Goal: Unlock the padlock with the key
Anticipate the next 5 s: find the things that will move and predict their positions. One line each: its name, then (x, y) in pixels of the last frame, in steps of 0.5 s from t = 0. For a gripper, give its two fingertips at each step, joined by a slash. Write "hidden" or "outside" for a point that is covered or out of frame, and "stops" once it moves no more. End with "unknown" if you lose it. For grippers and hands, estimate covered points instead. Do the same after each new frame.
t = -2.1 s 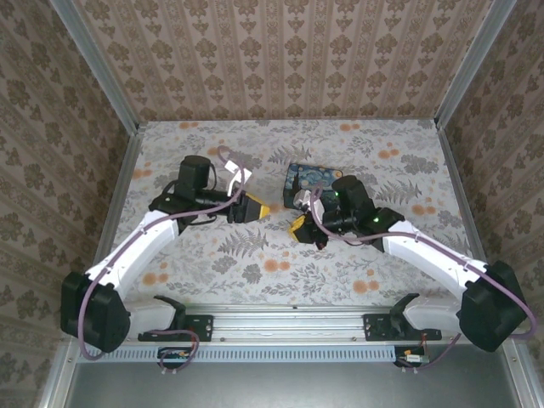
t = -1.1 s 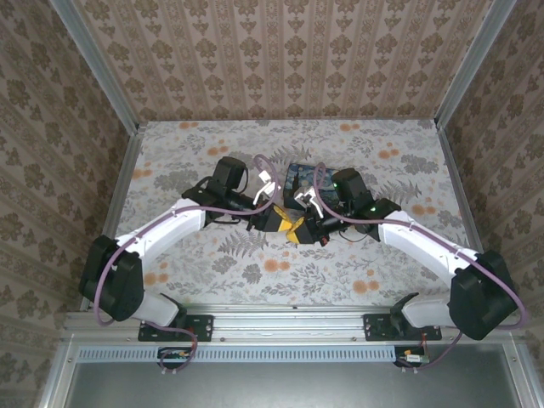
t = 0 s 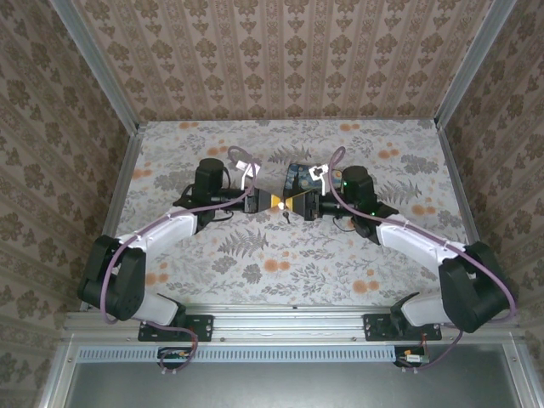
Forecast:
silver keys on a ring: (285, 212) (279, 202) (279, 203) (275, 195) (275, 194) (275, 195) (275, 195) (276, 196) (276, 198) (275, 202) (274, 203)
robot's left gripper: (279, 201)/(279, 201) (277, 195)/(277, 195) (276, 193)/(276, 193) (273, 188)/(273, 188) (274, 188)/(274, 188) (274, 189)/(274, 189) (274, 189)/(274, 189) (273, 190)/(273, 190) (273, 195)/(273, 195) stops
robot's right gripper: (286, 202)/(290, 200) (280, 197)/(283, 197) (278, 199)/(280, 198) (276, 196)/(277, 196) (277, 192)/(279, 192) (277, 191)/(279, 191) (275, 192)/(276, 192) (276, 193)/(276, 193) (283, 192)/(286, 191) (275, 198)/(278, 198) (274, 201)/(275, 201)

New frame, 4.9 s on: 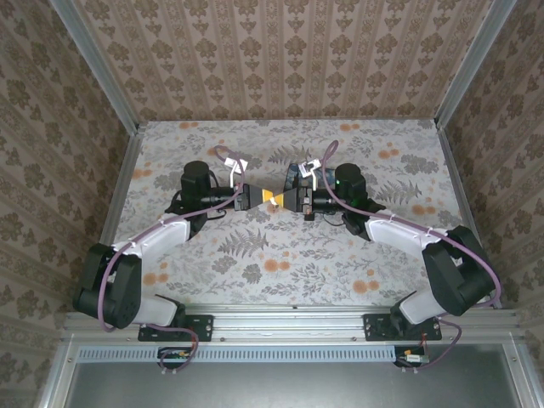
blue painted box: (312, 188) (312, 188) (312, 188) (312, 188) (312, 188) (312, 188) (312, 188) (312, 188) (312, 189) (302, 187) (289, 198)
small black padlock: (309, 213) (309, 213) (309, 213) (309, 213) (309, 213) hidden hidden hidden hidden (289, 204) (288, 208)
silver keys on a ring: (275, 203) (274, 204) (274, 204) (316, 204) (350, 205) (350, 207) (350, 207) (350, 207) (350, 211) (337, 218) (314, 231)
robot's left gripper: (272, 195)/(272, 195) (272, 194)/(272, 194) (271, 193)/(271, 193) (264, 197)/(272, 196) (296, 224)/(312, 227) (300, 214)/(317, 218) (303, 217)/(315, 219) (301, 216)/(313, 217) (305, 216)/(312, 217) (297, 202)/(303, 200) (290, 214)/(295, 208)
robot's right gripper: (275, 200)/(276, 199) (272, 201)/(274, 201) (274, 201)/(274, 201) (303, 202)/(303, 202) (352, 208)/(352, 208) (352, 209)/(352, 209) (353, 210)/(353, 210) (352, 210)/(352, 210) (351, 212)/(351, 212) (346, 219)/(346, 219) (313, 238)/(313, 238)

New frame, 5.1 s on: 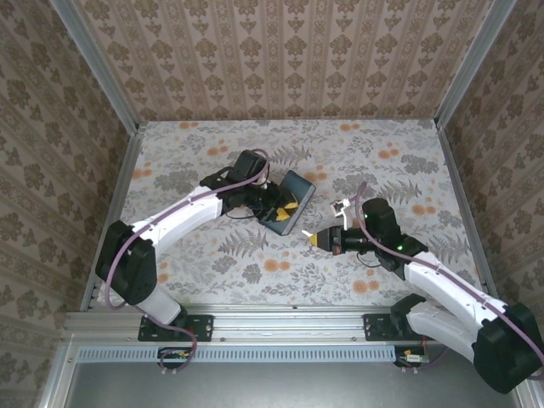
blue painted box: (286, 203) (277, 208) (275, 210) (274, 211) (272, 212) (272, 212) (271, 212) (269, 212) (269, 212) (267, 212) (263, 211)
small black padlock: (288, 210) (281, 211) (280, 212) (279, 212) (277, 212) (277, 212) (276, 213) (275, 213) (275, 213) (273, 212) (270, 211)
silver keys on a ring: (308, 235) (299, 220) (294, 218) (293, 216) (292, 217) (290, 219) (289, 220) (288, 219) (287, 218) (285, 217) (281, 216)
robot's left gripper: (290, 212)/(295, 207) (283, 215)/(288, 208) (282, 214)/(286, 208) (282, 215)/(286, 208) (280, 215)/(284, 208) (280, 215)/(283, 208) (280, 215)/(284, 208) (277, 216)/(281, 209) (277, 216)/(281, 209) (275, 215)/(279, 208) (272, 212)/(275, 206)
robot's right gripper: (311, 239)/(311, 239) (302, 223)/(302, 223) (297, 220)/(297, 220) (296, 218)/(296, 218) (295, 219)/(295, 219) (293, 222)/(293, 222) (293, 222)/(293, 222) (292, 221)/(292, 221) (290, 221)/(290, 221) (287, 219)/(287, 219) (281, 218)/(281, 218)

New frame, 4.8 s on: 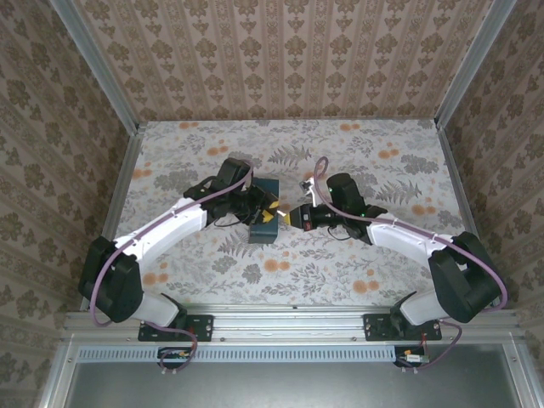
blue painted box: (264, 211) (262, 211) (259, 210) (257, 210) (255, 218) (255, 218) (254, 219) (252, 217) (249, 219) stops
small black padlock: (271, 211) (269, 211) (266, 211) (264, 212) (262, 217) (262, 217) (260, 217) (258, 213) (254, 214) stops
silver keys on a ring: (283, 216) (280, 216) (276, 215) (273, 215) (273, 218) (271, 220) (268, 220) (265, 218) stops
robot's left gripper: (274, 213)/(277, 207) (272, 213)/(275, 206) (268, 210)/(272, 203) (265, 213)/(268, 206) (264, 219)/(267, 212) (263, 219)/(266, 212) (261, 219)/(264, 212) (260, 215)/(263, 208) (257, 215)/(261, 208) (254, 218)/(257, 211) (254, 218)/(257, 212)
robot's right gripper: (284, 219)/(284, 219) (280, 217)/(280, 217) (272, 210)/(272, 210) (271, 208)/(275, 206) (272, 209)/(275, 208) (271, 216)/(273, 215) (269, 220)/(270, 220) (265, 216)/(265, 216) (283, 213)/(288, 204) (271, 214)/(275, 204) (267, 219)/(270, 210)

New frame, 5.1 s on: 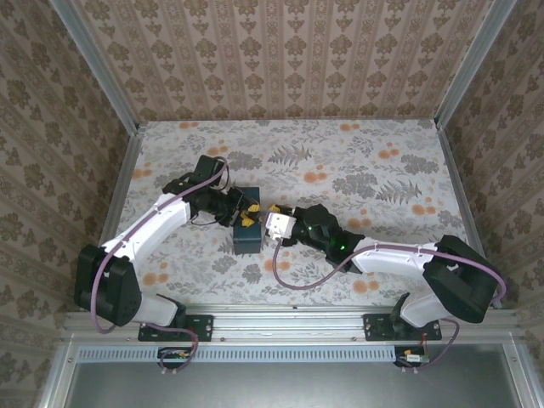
silver keys on a ring: (263, 220) (262, 220) (260, 218) (260, 218) (260, 218) (262, 219) (264, 220) (265, 218) (266, 214) (263, 207) hidden
robot's left gripper: (254, 218)/(257, 211) (254, 218)/(258, 211) (254, 218)/(258, 211) (254, 218)/(258, 211) (254, 218)/(258, 212) (253, 218)/(257, 211) (255, 216)/(258, 209) (257, 215)/(260, 208) (254, 216)/(258, 206) (239, 210)/(245, 193) (210, 205)/(222, 193)
robot's right gripper: (267, 219)/(269, 211) (264, 223)/(266, 215) (259, 221)/(261, 214) (261, 223)/(262, 216) (261, 221)/(262, 217) (260, 220)/(261, 218) (262, 217)/(263, 216) (267, 216)/(269, 214) (272, 208)/(278, 202) (257, 203)/(265, 195) (256, 214)/(262, 200)

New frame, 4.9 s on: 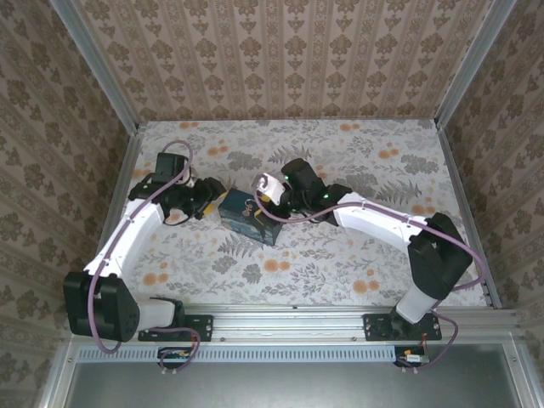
robot's left gripper: (213, 206)/(224, 194) (212, 202)/(224, 194) (215, 204)/(227, 197) (218, 203)/(228, 196) (219, 203)/(230, 196) (221, 201)/(231, 195) (222, 201)/(231, 195) (222, 201)/(231, 195) (223, 201)/(232, 195) (224, 201)/(232, 195) (217, 189)/(229, 180)
robot's right gripper: (257, 213)/(263, 199) (255, 210)/(257, 201) (254, 204)/(256, 200) (253, 209)/(259, 199) (258, 209)/(261, 193) (261, 209)/(260, 194) (263, 211)/(261, 197) (259, 207)/(258, 199) (253, 208)/(255, 203) (246, 207)/(249, 204) (272, 179)/(278, 177)

